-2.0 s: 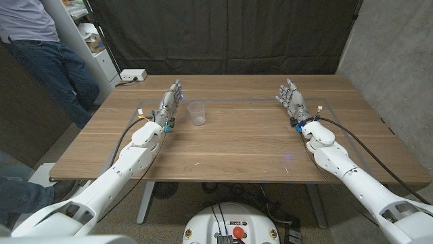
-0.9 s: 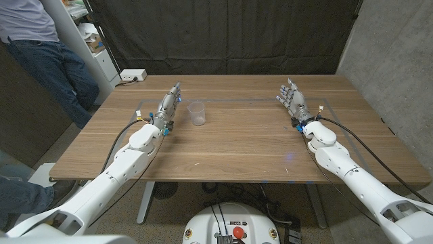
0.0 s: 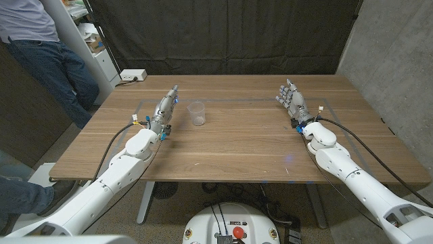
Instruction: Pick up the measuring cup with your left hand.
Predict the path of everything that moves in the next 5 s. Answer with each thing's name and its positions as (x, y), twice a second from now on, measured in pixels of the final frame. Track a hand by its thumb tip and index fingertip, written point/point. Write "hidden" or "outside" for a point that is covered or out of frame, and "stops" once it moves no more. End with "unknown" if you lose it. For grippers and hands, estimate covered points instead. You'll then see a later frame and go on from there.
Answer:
left robot hand: (176, 85)/(176, 89) (177, 87)/(175, 89) (179, 90)/(174, 91) (181, 93)/(173, 92) (183, 95)/(172, 93) (184, 98)/(169, 93) (187, 102)/(170, 94) (190, 105)/(171, 95) (194, 108)/(173, 97) (198, 111)/(178, 99) (200, 115)/(180, 102)

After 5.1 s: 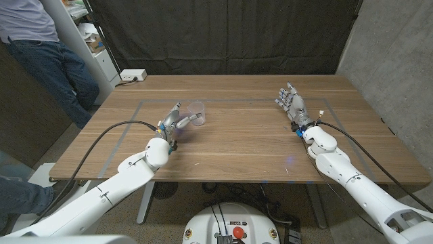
clear plastic measuring cup: (197, 113) (197, 113) (197, 113) (197, 113) (197, 113) (197, 113) (196, 112) (196, 111) (196, 110) (195, 107) (194, 105)
left robot hand: (200, 115)/(180, 102) (202, 116)/(181, 103) (203, 117)/(182, 104) (203, 116)/(183, 103) (203, 115)/(185, 102) (204, 113)/(186, 101) (204, 111)/(188, 101) (202, 111)/(190, 101) (200, 110)/(191, 100) (200, 108)/(190, 98) (200, 105)/(190, 96)

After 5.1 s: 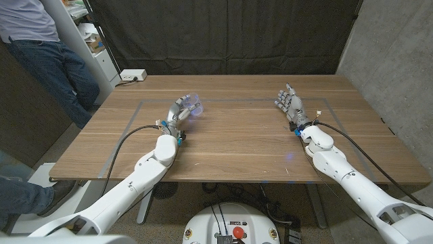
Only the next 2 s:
clear plastic measuring cup: (194, 104) (193, 103) (193, 101) (193, 97) (194, 93)
left robot hand: (200, 104)/(189, 96) (199, 103)/(189, 94) (199, 101)/(188, 91) (199, 97)/(189, 88) (199, 94)/(189, 84)

